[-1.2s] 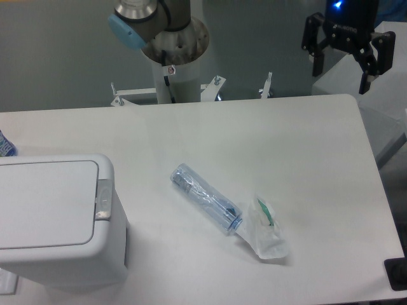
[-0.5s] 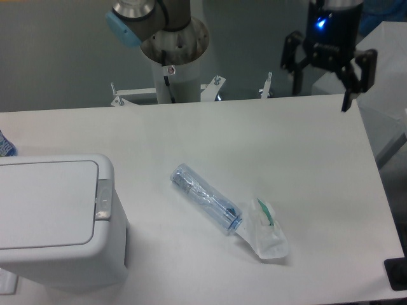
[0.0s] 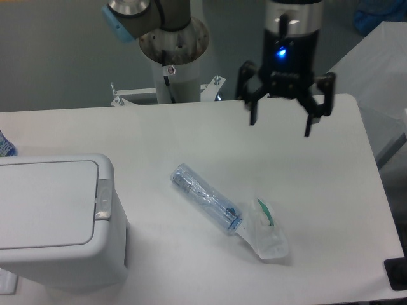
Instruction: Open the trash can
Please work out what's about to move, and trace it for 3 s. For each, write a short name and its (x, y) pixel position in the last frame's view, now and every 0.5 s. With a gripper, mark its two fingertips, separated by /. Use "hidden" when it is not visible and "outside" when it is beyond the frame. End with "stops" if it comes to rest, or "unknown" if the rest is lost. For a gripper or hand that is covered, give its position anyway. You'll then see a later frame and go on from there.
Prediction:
gripper: (305, 132)/(255, 122) (256, 157)/(203, 152) (198, 179)/(146, 179) (165, 195)/(114, 196) (156, 200)/(105, 200) (156, 203)/(105, 204) (158, 205)/(107, 205)

